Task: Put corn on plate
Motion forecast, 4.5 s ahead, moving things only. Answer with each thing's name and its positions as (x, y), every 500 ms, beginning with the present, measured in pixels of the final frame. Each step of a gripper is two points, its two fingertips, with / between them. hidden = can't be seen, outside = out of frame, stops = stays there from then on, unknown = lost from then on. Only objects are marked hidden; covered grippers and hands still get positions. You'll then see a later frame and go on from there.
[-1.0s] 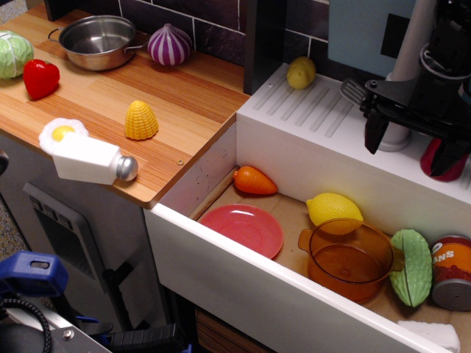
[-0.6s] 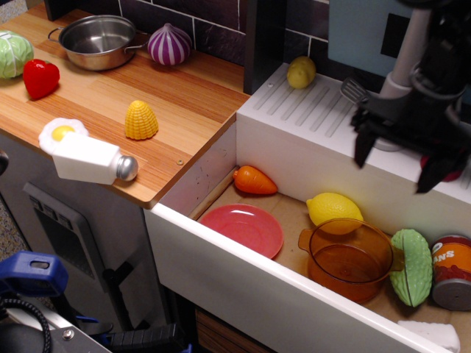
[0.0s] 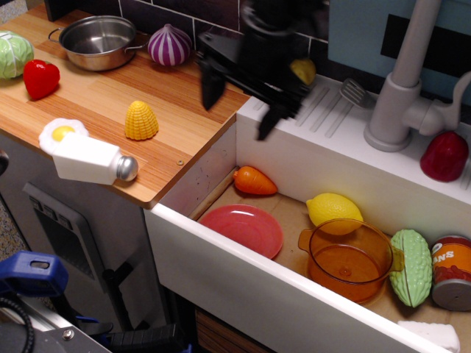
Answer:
yellow toy corn: (141, 121) (141, 121) (141, 121) (141, 121) (136, 119) (149, 129) (233, 143) (262, 198) (241, 223) (255, 231)
black robot gripper: (207, 110)/(261, 140) (126, 90)/(172, 116) (98, 96)/(143, 123) (103, 105)/(146, 130) (110, 113)/(149, 135) (131, 128)/(163, 145) (214, 140)/(249, 161) (244, 196)/(280, 215) (224, 221)/(258, 238) (223, 220)/(266, 249)

